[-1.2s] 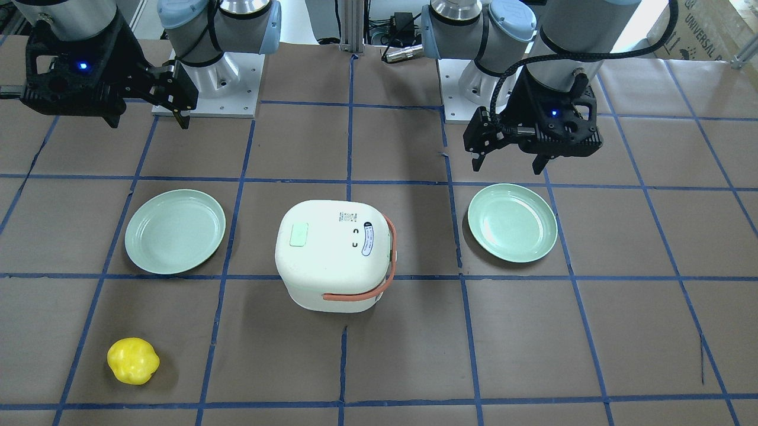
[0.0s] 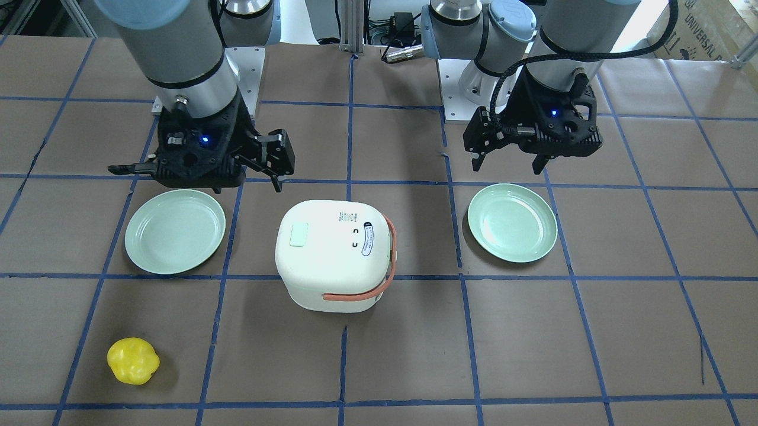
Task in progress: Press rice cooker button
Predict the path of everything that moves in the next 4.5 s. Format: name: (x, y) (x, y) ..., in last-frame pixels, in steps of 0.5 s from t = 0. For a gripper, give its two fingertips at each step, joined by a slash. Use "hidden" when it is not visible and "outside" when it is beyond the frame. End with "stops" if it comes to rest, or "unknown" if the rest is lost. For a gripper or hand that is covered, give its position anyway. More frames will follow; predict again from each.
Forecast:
white rice cooker lid: (333, 245) (333, 245) (333, 245) (333, 245) (333, 245) (333, 245) (333, 243) (333, 240) (352, 228) (373, 220)
robot's right gripper: (276, 188)/(219, 189) (286, 211)/(261, 211) (284, 221)/(284, 221) (288, 230)/(288, 230) (296, 235)/(296, 235) (297, 237)/(297, 237) (298, 240)/(298, 240) (293, 232)/(292, 232) (261, 187)/(218, 186) (203, 166)/(133, 165)

